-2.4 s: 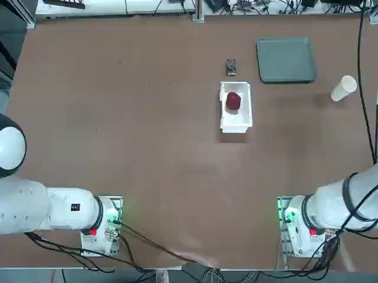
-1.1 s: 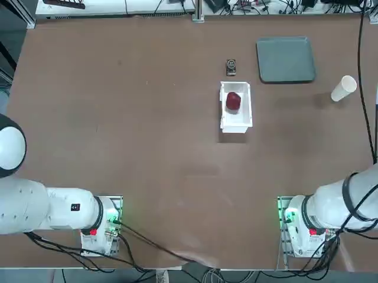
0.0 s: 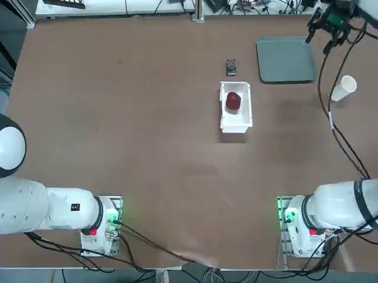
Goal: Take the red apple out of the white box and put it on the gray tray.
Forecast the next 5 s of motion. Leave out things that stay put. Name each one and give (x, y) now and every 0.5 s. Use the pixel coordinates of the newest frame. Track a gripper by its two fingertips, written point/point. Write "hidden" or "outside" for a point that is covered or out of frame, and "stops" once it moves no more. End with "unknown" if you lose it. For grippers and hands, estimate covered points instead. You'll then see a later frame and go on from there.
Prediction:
right gripper: (307, 42)/(325, 53) (297, 45)/(311, 59) (278, 48)/(288, 65) (261, 61)/(267, 79) (248, 71)/(252, 89) (242, 79)/(245, 96) (238, 84)/(241, 101) (238, 86)/(240, 103) (237, 88)/(240, 104) (236, 90)/(239, 106) (235, 93)/(238, 108)

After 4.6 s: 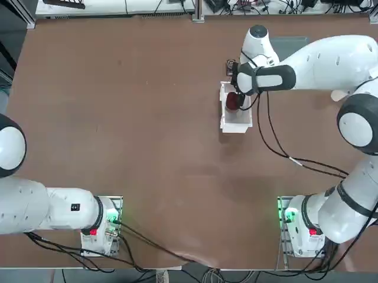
red apple: (233, 101) (233, 103) (232, 104) (232, 105) (232, 104) (235, 98) (248, 80) (260, 61) (272, 49) (282, 55) (291, 62)
right gripper: (236, 91)/(239, 106) (234, 94)/(237, 109) (234, 97)/(237, 110) (234, 99)/(237, 111) (234, 98)/(237, 110) (237, 92)/(240, 104) (249, 72)/(254, 84) (260, 53)/(268, 64) (271, 40)/(280, 50) (279, 47)/(289, 54) (287, 55)/(297, 58)

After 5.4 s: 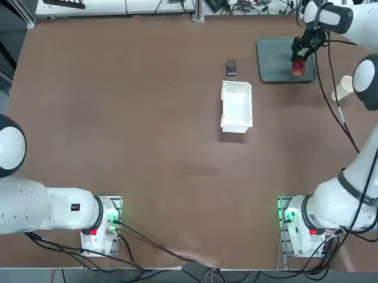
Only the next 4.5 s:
red apple: (298, 67) (296, 67) (294, 67) (293, 67) (293, 66) (292, 65) stops
right gripper: (293, 60)/(304, 61) (291, 61)/(302, 61) (290, 61)/(300, 61) (289, 61)/(300, 61) (288, 60)/(299, 61) (289, 53)/(302, 54) (292, 44)/(305, 45) (294, 34)/(309, 36) outside outside

